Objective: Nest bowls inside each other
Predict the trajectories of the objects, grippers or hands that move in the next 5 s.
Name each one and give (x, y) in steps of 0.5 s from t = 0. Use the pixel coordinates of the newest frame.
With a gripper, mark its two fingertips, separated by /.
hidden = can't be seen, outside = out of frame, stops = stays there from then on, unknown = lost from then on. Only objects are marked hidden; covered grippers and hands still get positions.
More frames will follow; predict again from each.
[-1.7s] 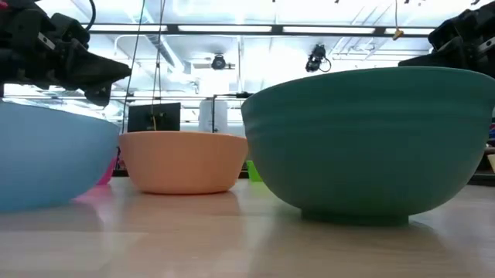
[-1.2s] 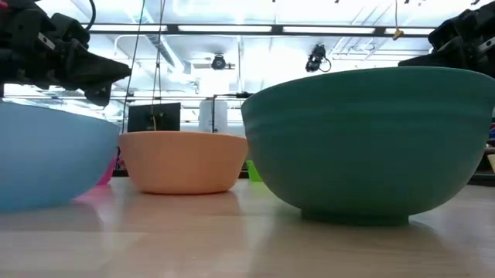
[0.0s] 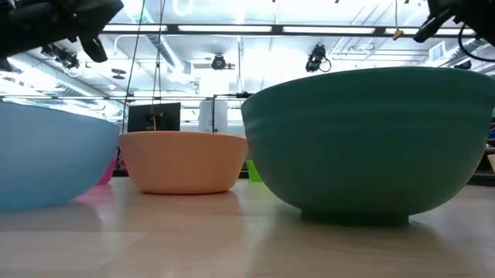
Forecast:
orange bowl: (184, 162) (184, 162) (184, 162) (184, 162) (185, 162) (188, 162) (188, 162) (186, 162) (188, 162) (192, 162) (195, 162)
robot's left gripper: (124, 3)/outside (157, 48)/(156, 46) (147, 117)/(146, 116) (151, 114)/(154, 109) (139, 145)/(143, 143) (142, 140)/(146, 137) (153, 137)/(160, 133) (148, 162)/(155, 162) (158, 158)/(165, 156) (171, 133)/(178, 130) (208, 30)/(212, 20)
robot's right gripper: outside (351, 22)/(351, 32) (361, 67)/(364, 72) (376, 72)/(377, 77) (385, 80)/(386, 85) (383, 78)/(386, 86) (384, 78)/(386, 86) (385, 78)/(387, 86) (385, 79)/(388, 87) (392, 95)/(398, 102) (383, 121)/(393, 130)

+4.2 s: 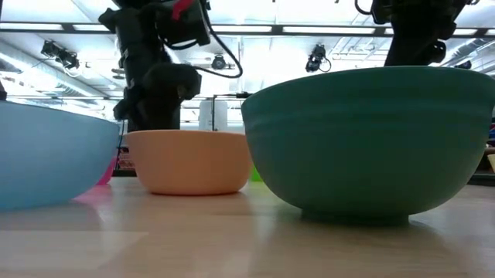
light green bowl: hidden hidden hidden hidden hidden hidden (174, 12) (118, 25) (90, 37) (75, 39) (48, 58)
robot's left gripper: (161, 150)/(168, 148) (188, 115)/(194, 110) outside outside outside outside outside outside outside outside outside
robot's right gripper: (383, 79)/(388, 87) (399, 114)/(407, 121) (382, 130)/(393, 137) (374, 166)/(386, 168) (362, 146)/(362, 146) (282, 59)/(282, 60) (205, 52)/(205, 52) (137, 68)/(137, 68) (140, 72)/(140, 72) (125, 53)/(125, 53) (96, 74)/(98, 76)

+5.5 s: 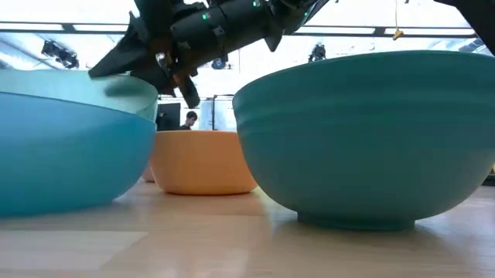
orange bowl: (207, 162) (207, 162) (207, 162) (207, 162) (208, 162) (208, 162) (208, 162) (208, 162) (210, 162) (221, 163) (196, 124)
robot's right gripper: (94, 71)/(107, 86) (112, 56)/(125, 68) (128, 89)/(140, 96) (120, 76)/(132, 84) (140, 111)/(151, 116) (186, 78)/(192, 82) (241, 102)/(238, 112) (217, 101)/(218, 111) (211, 132)/(214, 139) (211, 151)/(214, 153) (189, 108)/(189, 108)

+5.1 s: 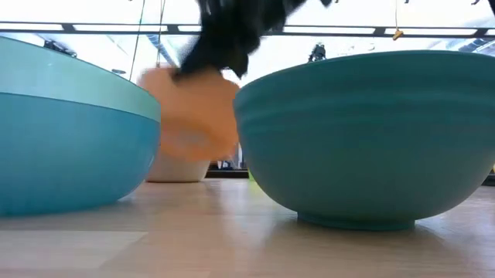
large blue bowl: (48, 154) (48, 154) (58, 153) (73, 151) stops
orange bowl: (189, 114) (129, 55) (79, 75) (75, 112) stops
light green bowl: (48, 118) (48, 118) (58, 121) (73, 125) stops
robot's left gripper: outside outside outside outside (146, 65)/(146, 65) (148, 127)/(143, 126) (155, 144)/(150, 143) (150, 144)/(143, 142) (158, 149)/(153, 147) (155, 163)/(149, 162) (149, 148)/(142, 145)
robot's right gripper: (171, 71)/(171, 71) outside outside outside/(121, 26) outside outside (341, 3)/(342, 10) (347, 30)/(348, 33) (351, 42)/(352, 45) stops

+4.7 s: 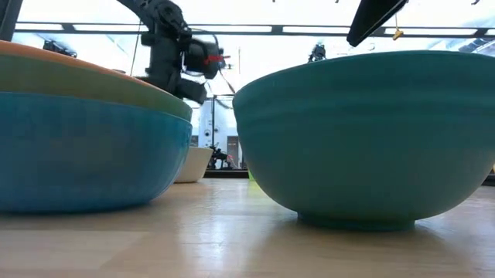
dark green bowl: (373, 137) (373, 137) (373, 137) (373, 137) (373, 137) (373, 137) (373, 137) (373, 137) (381, 109) (333, 56) (179, 33)
beige bowl: (171, 164) (170, 162) (163, 143) (135, 75) (103, 56) (80, 88) stops
robot's left gripper: (163, 144)/(158, 142) (151, 159)/(144, 158) (166, 115)/(166, 115) outside outside outside outside outside outside (122, 2)/outside (122, 3)/outside
robot's right gripper: (350, 43)/(351, 45) (348, 39)/(350, 43) (348, 39)/(350, 43) (349, 40)/(351, 43) (351, 36)/(352, 41) (384, 31)/(379, 45) (362, 107)/(366, 121) (362, 110)/(366, 130) (362, 168)/(364, 176) (310, 62)/(310, 62) (178, 37)/(178, 37)

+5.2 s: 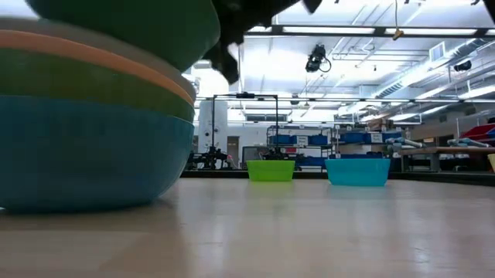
dark green bowl: (118, 23) (105, 49) (92, 76) (81, 97) stops
beige bowl: (80, 90) (80, 95) (80, 100) stops
small cyan bowl: (357, 171) (357, 171) (357, 171) (357, 171) (357, 171) (357, 171) (341, 157) (275, 100) hidden hidden hidden
robot's left gripper: outside outside outside outside outside outside outside (112, 28)/(109, 28) (105, 48)/(102, 51) (105, 48)/(103, 51) (97, 52)/(95, 53)
robot's right gripper: (147, 55)/(147, 56) (145, 50)/(160, 72) (275, 99)/(281, 94) (336, 138)/(340, 133) (353, 157)/(358, 155) (340, 165)/(345, 163) (343, 175)/(343, 175) (241, 38)/(241, 38) outside outside/(141, 15) (385, 53)/(378, 59)

